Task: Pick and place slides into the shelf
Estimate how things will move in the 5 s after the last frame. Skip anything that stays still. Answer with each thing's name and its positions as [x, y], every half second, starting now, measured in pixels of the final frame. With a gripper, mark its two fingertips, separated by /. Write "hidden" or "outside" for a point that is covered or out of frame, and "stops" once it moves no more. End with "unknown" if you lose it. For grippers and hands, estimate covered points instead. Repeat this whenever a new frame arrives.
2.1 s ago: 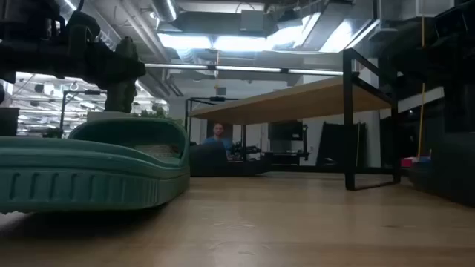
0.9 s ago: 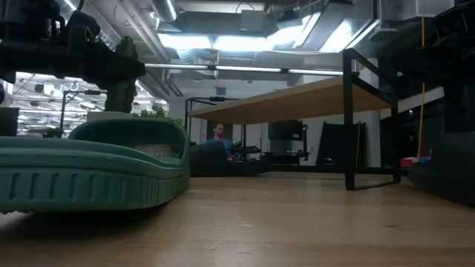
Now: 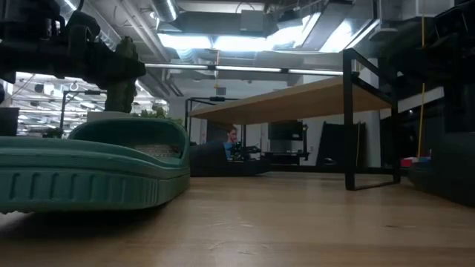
robot's left gripper: [146, 72]/[145, 67] [146, 72]/[145, 67] [146, 72]/[145, 67] [146, 72]/[145, 68] [146, 72]/[145, 67] [146, 72]/[145, 67] [146, 72]/[145, 67] [137, 71]/[134, 69] [131, 89]/[131, 89] [131, 88]/[131, 88] [138, 79]/[138, 79]
robot's right gripper: [392, 66]/[390, 67] [392, 66]/[390, 67] [392, 66]/[390, 67] [392, 66]/[390, 67] [392, 66]/[390, 67] [392, 66]/[390, 67] [392, 63]/[390, 64] [395, 64]/[393, 65] [395, 64]/[394, 64] [395, 57]/[393, 58] [396, 45]/[394, 46]

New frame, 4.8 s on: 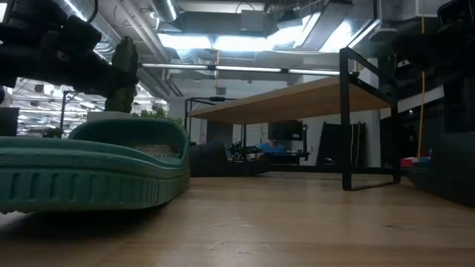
robot's left gripper: [137, 81]/[137, 81] [137, 83]/[137, 83] [137, 84]/[137, 84] [130, 74]/[130, 74] [127, 68]/[126, 68] [127, 68]/[126, 68] [123, 58]/[123, 58] [140, 64]/[140, 63] [137, 59]/[137, 59] [127, 42]/[127, 42] [131, 41]/[131, 41]
robot's right gripper: [395, 48]/[395, 49] [396, 43]/[395, 44] [404, 37]/[402, 38] [391, 42]/[391, 43] [381, 26]/[380, 26] [371, 26]/[370, 26] [368, 25]/[367, 26] stops

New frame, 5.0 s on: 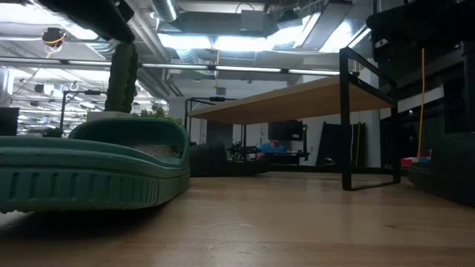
robot's left gripper: [131, 41]/[131, 41] [143, 38]/[143, 38] [154, 58]/[154, 58] [154, 59]/[154, 59] [147, 45]/[147, 45] [138, 13]/[138, 13] [138, 9]/[138, 9] [118, 74]/[118, 74] [97, 93]/[97, 93] [106, 94]/[105, 94] [118, 92]/[110, 92]
robot's right gripper: [369, 28]/[367, 30] [370, 34]/[368, 36] [367, 47]/[366, 48] [364, 47]/[362, 48] [368, 39]/[366, 41] [368, 38]/[366, 40] [368, 40]/[366, 41] stops

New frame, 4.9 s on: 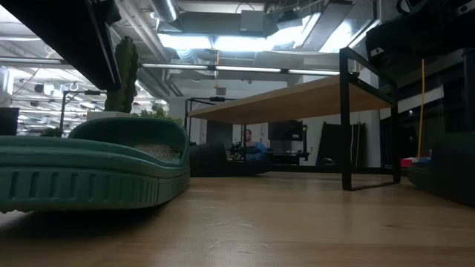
green slide sandal: [93, 166] [93, 166] [93, 166] [93, 166] [93, 166] [93, 165] [93, 151] [93, 129] [111, 74] [135, 42] [156, 41]
robot's left gripper: [117, 92]/[109, 91] [119, 99]/[110, 101] [128, 118]/[123, 125] [137, 125]/[134, 131] [131, 139]/[128, 146] [131, 139]/[128, 146] [130, 141]/[130, 142] [135, 130]/[135, 131] [145, 68]/[145, 68] [167, 27]/[167, 27] [184, 41]/[184, 41]

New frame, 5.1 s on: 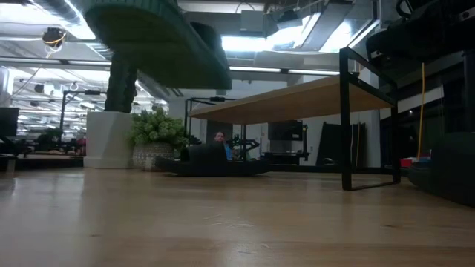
green slide sandal: [160, 42] [174, 26] [189, 10] [199, 24] [209, 37] [220, 54] [226, 67] [223, 81] [221, 89] stops
robot's left gripper: [185, 37]/[185, 37] [184, 3]/[184, 3] outside outside [222, 29]/[222, 29] [229, 47]/[229, 47] [235, 54]/[235, 54] [235, 68]/[235, 68] [235, 77]/[235, 77] [232, 78]/[232, 78] [235, 85]/[235, 85]
robot's right gripper: [370, 50]/[368, 51] [370, 50]/[368, 51] [370, 50]/[368, 51] [371, 51]/[368, 52] [370, 48]/[368, 49] [371, 28]/[369, 29] [368, 12]/[366, 13] [361, 15]/[359, 16] [351, 23]/[350, 24] stops

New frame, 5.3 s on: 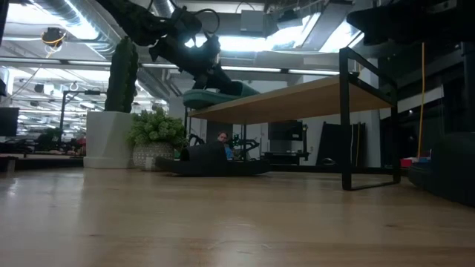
robot's left gripper: [235, 86]/[235, 86] [234, 87]/[234, 87] [233, 87]/[232, 89] [232, 87]/[231, 89] [232, 87]/[231, 90] [233, 87]/[232, 91] [231, 91]/[230, 95] [230, 90]/[229, 94] [224, 82]/[223, 85] [221, 44]/[221, 46] [211, 17]/[210, 16]
robot's right gripper: [348, 25]/[347, 25] [348, 25]/[347, 25] [348, 26]/[347, 26] [348, 26]/[347, 26] [348, 26]/[347, 26] [348, 26]/[347, 27] [348, 26]/[347, 27] [348, 26]/[347, 27] [348, 27]/[347, 28] [349, 31]/[347, 31] [349, 35]/[348, 36]

